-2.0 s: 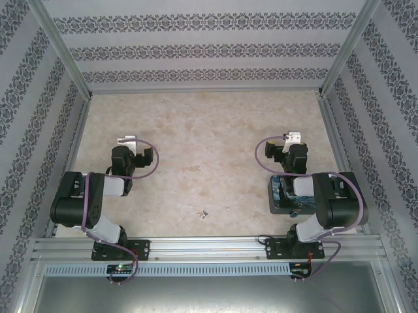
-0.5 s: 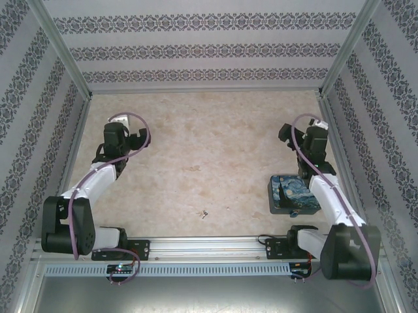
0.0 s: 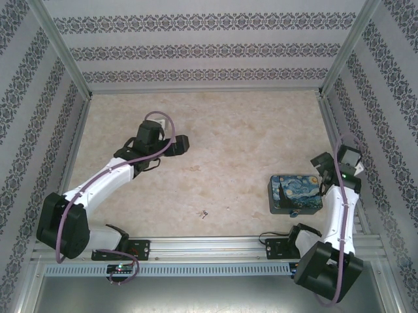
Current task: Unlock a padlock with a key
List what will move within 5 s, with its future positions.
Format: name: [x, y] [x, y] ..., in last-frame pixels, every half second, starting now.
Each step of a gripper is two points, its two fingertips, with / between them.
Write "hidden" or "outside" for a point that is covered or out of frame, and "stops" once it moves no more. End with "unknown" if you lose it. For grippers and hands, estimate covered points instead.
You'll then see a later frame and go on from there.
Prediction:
Starry Night tin box: [295, 194] [287, 194] [254, 199] [254, 199] [255, 199] [254, 193] [226, 175] [211, 174] [207, 173] stops
small blue padlock: [294, 214] [290, 214] [258, 217] [258, 217] [258, 217] [257, 211] [223, 192] [211, 191] [207, 191] stops
robot's left gripper: [164, 142]/[185, 140] [182, 145]/[203, 143] [185, 161]/[206, 157] [206, 184]/[227, 180] [227, 197]/[246, 190] [230, 188]/[249, 180] [205, 161]/[222, 151] [186, 166]/[204, 156] [184, 164]/[201, 154] [170, 155]/[189, 146] [161, 155]/[181, 147]
robot's right gripper: [321, 161]/[335, 183] [301, 170]/[314, 190] [265, 172]/[280, 188] [265, 170]/[281, 185] [267, 171]/[279, 182] [266, 168]/[275, 177] [236, 157]/[247, 167] [216, 151]/[229, 161] [213, 151]/[229, 164] [228, 140]/[246, 153] [236, 141]/[252, 150]

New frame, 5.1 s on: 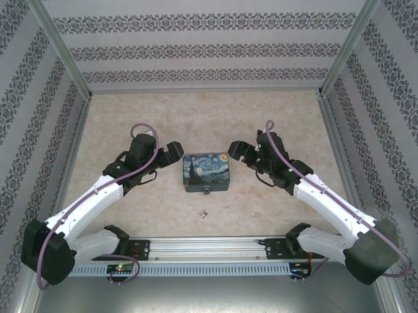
robot's left gripper: [160, 156]/[179, 148] [157, 164]/[176, 155] [151, 161]/[170, 150] [150, 164]/[169, 153] stops
robot's right gripper: [231, 147]/[248, 155] [207, 198]/[223, 194] [201, 209]/[213, 201] [201, 215]/[212, 205] [201, 217]/[211, 208] [202, 216]/[211, 208] [206, 217]/[216, 209] [199, 213]/[210, 205] [198, 215]/[209, 207] [202, 213]/[208, 208] [203, 210]/[204, 209]

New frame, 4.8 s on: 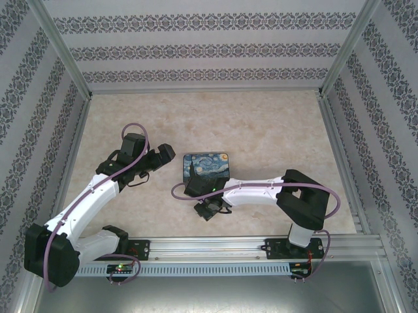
small silver keys: hidden hidden hidden hidden [208, 160] [203, 158] [201, 158] [202, 159] [206, 171] [209, 205] hidden
robot's left gripper: [153, 164]/[171, 152] [153, 164]/[171, 153] [156, 164]/[174, 153] [170, 154]/[183, 143] [185, 147]/[190, 142] [195, 150]/[198, 147] [199, 150]/[201, 148] [199, 151]/[203, 148] [193, 153]/[199, 149] [189, 157]/[195, 151] [187, 156]/[194, 151]
robot's right gripper: [203, 211]/[206, 209] [203, 210]/[204, 210] [208, 210]/[209, 210] [216, 182]/[217, 182] [212, 161]/[212, 161] [203, 158]/[204, 158] [202, 157]/[202, 158] [202, 158]/[202, 158] [208, 165]/[208, 165] [209, 202]/[210, 202] [205, 201]/[205, 201]

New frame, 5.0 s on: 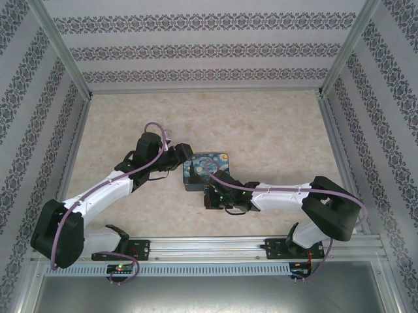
small blue padlock: [206, 190] [206, 190] hidden hidden hidden hidden hidden hidden hidden hidden [208, 181]
robot's left gripper: [187, 156]/[194, 151] [187, 156]/[194, 151] [185, 158]/[193, 152] [182, 157]/[190, 151] [182, 157]/[190, 151] [182, 157]/[190, 151] [182, 157]/[190, 151] [182, 157]/[191, 151] [169, 158]/[183, 148] [158, 158]/[173, 145] [157, 158]/[171, 145]
robot's right gripper: [205, 201]/[205, 201] [208, 206]/[218, 207] [208, 215]/[224, 209] [208, 215]/[222, 207] [209, 213]/[221, 206] [210, 212]/[221, 205] [211, 209]/[219, 205] [204, 203]/[214, 199] [192, 194]/[202, 191] [188, 186]/[198, 183] [203, 197]/[213, 194]

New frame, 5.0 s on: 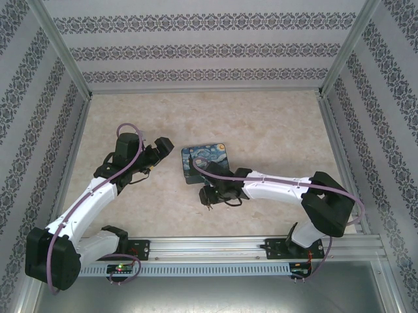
robot's right gripper: [203, 197]/[213, 195] [200, 201]/[213, 201] [197, 209]/[210, 208] [196, 210]/[209, 209] [186, 207]/[199, 206] [188, 203]/[199, 198] [207, 207]/[214, 198] [208, 210]/[213, 201] [207, 209]/[211, 203] [207, 207]/[207, 206] [211, 212]/[211, 211]

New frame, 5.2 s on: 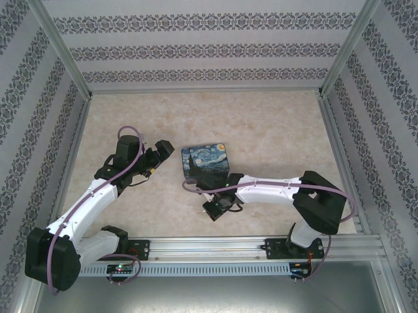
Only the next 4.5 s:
small silver keys: [206, 211] [210, 215] hidden hidden hidden [216, 211] stops
robot's right gripper: [211, 211]/[211, 211] [215, 215]/[215, 215] [208, 214]/[215, 209] [204, 212]/[209, 209] [210, 208]/[211, 208] [208, 201]/[220, 200] [209, 203]/[223, 204] [207, 205]/[222, 208] [206, 203]/[219, 209] [202, 200]/[214, 195]

